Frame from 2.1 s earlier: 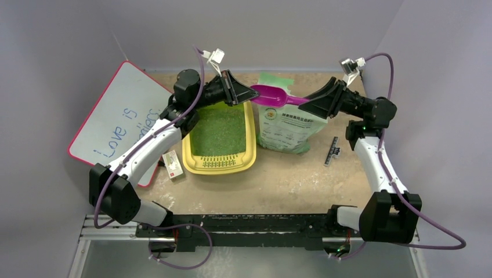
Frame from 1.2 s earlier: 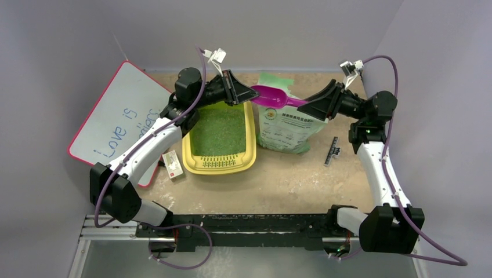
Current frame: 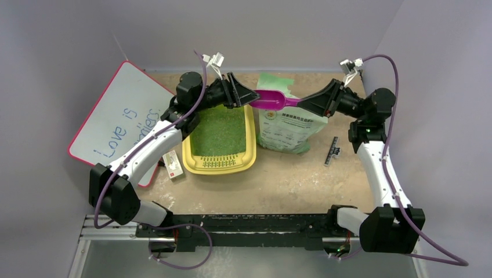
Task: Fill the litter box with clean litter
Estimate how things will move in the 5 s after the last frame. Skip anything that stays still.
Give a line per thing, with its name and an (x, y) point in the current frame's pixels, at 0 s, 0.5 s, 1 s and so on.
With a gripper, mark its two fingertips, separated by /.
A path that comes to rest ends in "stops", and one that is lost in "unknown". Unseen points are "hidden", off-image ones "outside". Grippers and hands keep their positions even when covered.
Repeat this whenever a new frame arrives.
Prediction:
magenta plastic scoop: (284, 101) (284, 99) (285, 99) (286, 98) (285, 97) (283, 97) (282, 97) (282, 98) (285, 97) (292, 91) (299, 84)
robot's left gripper: (253, 95)/(260, 95) (250, 93)/(259, 93) (258, 95)/(259, 95) (258, 94)/(259, 95) (258, 93)/(259, 93) (256, 91)/(256, 92) (255, 92)/(255, 92) (256, 93)/(257, 94) (257, 93)/(258, 93) (257, 92)/(260, 93) (232, 78)/(246, 79)
robot's right gripper: (297, 103)/(297, 101) (298, 100)/(298, 99) (298, 100)/(298, 99) (297, 105)/(298, 103) (297, 106)/(298, 103) (298, 105)/(299, 102) (298, 105)/(299, 101) (298, 105)/(299, 102) (298, 103)/(298, 101) (298, 102)/(298, 101) (309, 87)/(311, 86)

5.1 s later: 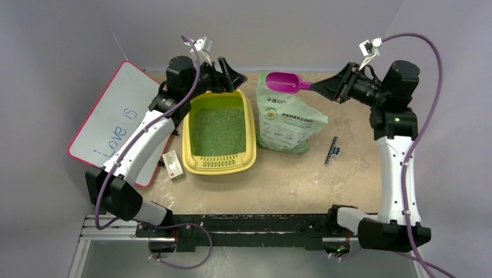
magenta plastic scoop: (300, 84) (329, 88) (337, 95) (331, 101) (327, 105) (325, 108) (329, 114) (335, 120) (325, 123) (323, 131) (324, 130)
light green litter bag: (288, 118) (288, 118) (288, 118) (288, 122) (288, 124) (288, 125) (288, 128) (289, 130) (289, 132) stops
robot's left gripper: (231, 77)/(246, 78) (244, 81)/(258, 82) (262, 84)/(268, 86) (266, 94)/(266, 94) (264, 96)/(266, 99) (262, 108)/(263, 110) (262, 111)/(262, 112) (263, 111)/(263, 111) (261, 113)/(261, 114) (259, 117)/(259, 118) (262, 125)/(261, 129)
robot's right gripper: (312, 84)/(314, 84) (339, 81)/(345, 82) (339, 92)/(344, 92) (333, 97)/(338, 96) (328, 104)/(333, 105) (328, 105)/(333, 105) (330, 114)/(335, 114) (337, 117)/(343, 118) (324, 118)/(329, 119) (325, 134)/(330, 135) (328, 131)/(333, 132)

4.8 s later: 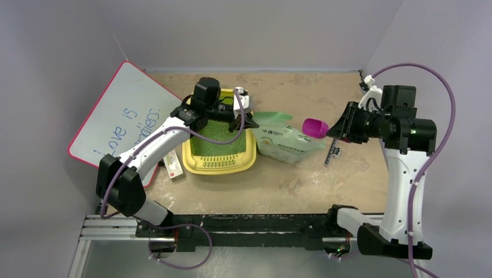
magenta plastic scoop: (326, 132) (320, 127) (313, 124) (296, 166) (302, 166) (309, 164) (316, 188) stops
light green litter bag: (288, 138) (288, 131) (288, 124) (288, 126) (288, 128) (288, 130) (286, 133) (288, 136) stops
robot's left gripper: (260, 124)/(260, 126) (262, 121)/(262, 122) (267, 97)/(267, 98) (266, 101)/(266, 102) (264, 110)/(264, 111) (262, 115)/(262, 115) (262, 117)/(262, 117) (264, 119)/(264, 120) (263, 115)/(263, 116) (262, 115)/(263, 116) (261, 126)/(261, 126)
robot's right gripper: (328, 133)/(333, 134) (331, 122)/(336, 124) (320, 132)/(325, 132) (299, 166)/(302, 169) (292, 165)/(297, 169) (308, 141)/(322, 148) (308, 136)/(322, 142) (283, 117)/(290, 114) (290, 127)/(291, 127) (285, 142)/(295, 139) (286, 126)/(303, 126)

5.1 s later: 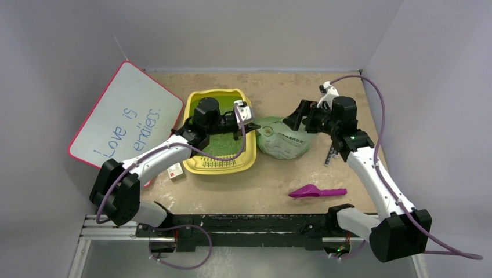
robot's left gripper: (261, 126)/(261, 127) (260, 127)/(261, 127) (261, 122)/(261, 122) (260, 118)/(263, 125) (258, 114)/(261, 123) (256, 110)/(262, 122) (251, 103)/(258, 118) (250, 135)/(256, 152) (278, 173)/(283, 188) (287, 180)/(290, 196) (293, 187)/(295, 201)
robot's right gripper: (285, 119)/(302, 120) (284, 101)/(298, 105) (309, 107)/(329, 113) (308, 151)/(327, 159) (299, 173)/(317, 178) (299, 171)/(319, 175) (302, 165)/(322, 171) (313, 150)/(334, 162) (323, 148)/(343, 163) (332, 143)/(351, 159) (334, 143)/(354, 159)

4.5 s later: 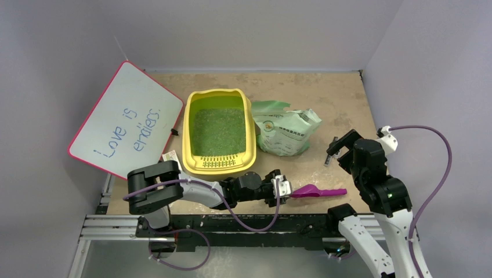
magenta plastic scoop: (317, 191) (317, 191) (318, 194) (319, 192) (305, 154) (280, 136) (275, 125) (272, 118) stops
robot's left gripper: (288, 181)/(291, 196) (293, 187)/(295, 202) (295, 189)/(296, 197) (295, 187)/(296, 188) (276, 152)/(277, 153) (249, 132)/(250, 133) (241, 122)/(242, 122) (240, 117)/(240, 118) (244, 118)/(244, 119) stops
robot's right gripper: (332, 143)/(352, 159) (334, 143)/(354, 159) (334, 143)/(354, 159) (334, 141)/(354, 157) (325, 113)/(351, 121) (324, 95)/(342, 96) (316, 105)/(327, 99) (313, 117)/(320, 103) (295, 118)/(296, 107) (289, 119)/(290, 113) (286, 119)/(286, 115)

